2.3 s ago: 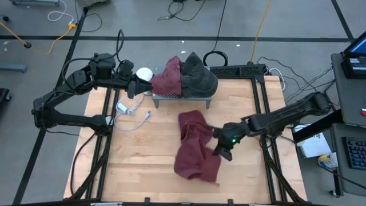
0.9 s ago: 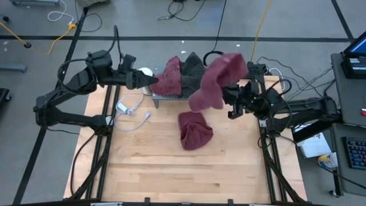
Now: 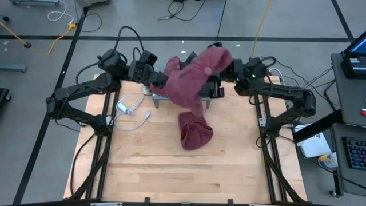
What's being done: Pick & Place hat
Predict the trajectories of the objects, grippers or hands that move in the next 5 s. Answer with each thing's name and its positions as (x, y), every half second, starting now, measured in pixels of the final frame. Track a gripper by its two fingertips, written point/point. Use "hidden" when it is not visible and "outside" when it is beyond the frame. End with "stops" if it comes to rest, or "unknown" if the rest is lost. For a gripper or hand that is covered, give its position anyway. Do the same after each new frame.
maroon baseball cap: (196, 77) (191, 80) (187, 82) (184, 80) (175, 66) (169, 55) (169, 51) (174, 61) (176, 65) (189, 73) (208, 77)
robot's left gripper: (173, 81)/(167, 78) (171, 84)/(163, 81) (168, 82)/(166, 81) (162, 78)/(162, 78) (153, 66)/(153, 66) (146, 62)/(146, 62) (151, 60)/(150, 60) (159, 67)/(159, 67) (160, 69)/(160, 69) (159, 77)/(159, 78) (155, 83)/(156, 85)
robot's right gripper: (198, 66)/(198, 66) (190, 64)/(190, 64) (185, 67)/(185, 66) (188, 75)/(186, 68) (196, 80)/(194, 78) (211, 66)/(205, 68) (211, 57)/(205, 59) (203, 63)/(198, 65) (203, 63)/(202, 64) (208, 60)/(208, 60) (207, 62)/(207, 62)

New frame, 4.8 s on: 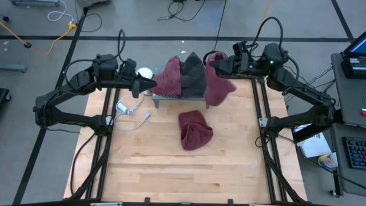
maroon baseball cap: (217, 82) (189, 68) (172, 59) (168, 59) (168, 64) (166, 68) (165, 69) stops
robot's left gripper: (156, 82)/(157, 84) (155, 84)/(156, 86) (150, 86)/(151, 89) (142, 85)/(143, 88) stops
robot's right gripper: (209, 63)/(209, 63) (198, 53)/(197, 53) (175, 40)/(174, 40) (163, 42)/(163, 42) (162, 53)/(162, 53) (160, 55)/(160, 55) (154, 62)/(154, 61) (155, 61)/(155, 61) (156, 63)/(156, 62) (162, 62)/(162, 61) (171, 67)/(171, 67)

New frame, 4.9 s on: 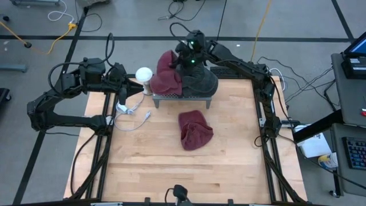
robot's right gripper: (169, 67)/(170, 66) (176, 68)/(177, 67) (178, 70)/(178, 70) (175, 70)/(179, 65) (178, 63)/(183, 58) (192, 77)/(198, 73) (209, 96)/(215, 92) (215, 110)/(222, 106) (211, 120)/(218, 116) (206, 123)/(212, 122) (203, 123)/(208, 121)

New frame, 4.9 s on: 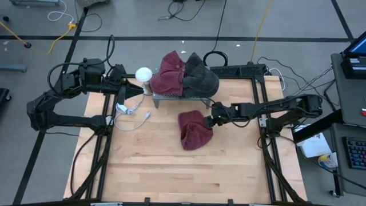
maroon baseball cap: (195, 130) (195, 132) (195, 134) (197, 132) (203, 111) (207, 82) (212, 64) (209, 61) (207, 59) (205, 58) (204, 60)
robot's left gripper: (143, 89)/(144, 91) (143, 89)/(144, 91) (143, 89)/(144, 92) (143, 89)/(144, 92) (144, 88)/(144, 90) (144, 84)/(145, 85) (144, 84)/(145, 82) (144, 78)/(143, 76) (155, 79)/(152, 76) (175, 79)/(170, 72) (184, 77)/(179, 68)
robot's right gripper: (205, 122)/(210, 121) (199, 123)/(204, 122) (202, 125)/(202, 125) (205, 125)/(205, 125) (214, 108)/(214, 108) (223, 81)/(223, 81) (233, 65)/(233, 64) (227, 60)/(227, 60) (213, 65)/(213, 65) (213, 67)/(213, 67) (211, 71)/(211, 71)

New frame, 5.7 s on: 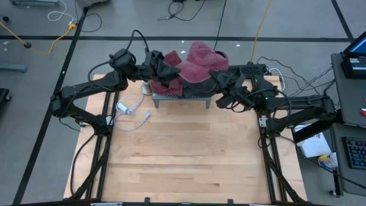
maroon baseball cap: (202, 62) (201, 62) (201, 62) (190, 59) (172, 68) (159, 85) (161, 88) (167, 87) (170, 84) (174, 83) (177, 84)
robot's left gripper: (182, 74)/(180, 70) (181, 73)/(181, 72) (180, 73)/(180, 73) (170, 78)/(170, 78) (153, 87)/(152, 87) (140, 104)/(140, 104) (139, 106)/(139, 106) (148, 107)/(148, 107) (150, 99)/(150, 99) stops
robot's right gripper: (208, 72)/(209, 72) (206, 77)/(207, 77) (203, 89)/(209, 80) (202, 103)/(205, 94) (207, 103)/(206, 100) (207, 94)/(206, 94) (204, 84)/(203, 84) (187, 88)/(186, 86) (193, 93)/(189, 91) (203, 84)/(198, 82) (199, 81)/(199, 81)

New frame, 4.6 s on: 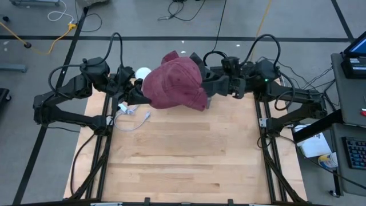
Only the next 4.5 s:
maroon baseball cap: (174, 84) (177, 84) (183, 74) (189, 65) (174, 52) (167, 53) (166, 63) (165, 65) (166, 70) (166, 70)
robot's left gripper: (152, 101)/(152, 101) (152, 100)/(152, 100) (154, 93)/(152, 98) (149, 93)/(146, 100) (145, 93)/(141, 99) (143, 93)/(139, 99) (143, 93)/(139, 99) (143, 93)/(139, 99) (143, 94)/(139, 100) (143, 96)/(139, 102)
robot's right gripper: (201, 84)/(197, 83) (202, 79)/(202, 79) (215, 62)/(215, 62) (191, 42)/(191, 42) (171, 25)/(171, 25) (162, 30)/(162, 30) (159, 45)/(159, 45) (159, 48)/(159, 48) (160, 57)/(160, 57) (165, 61)/(165, 61)

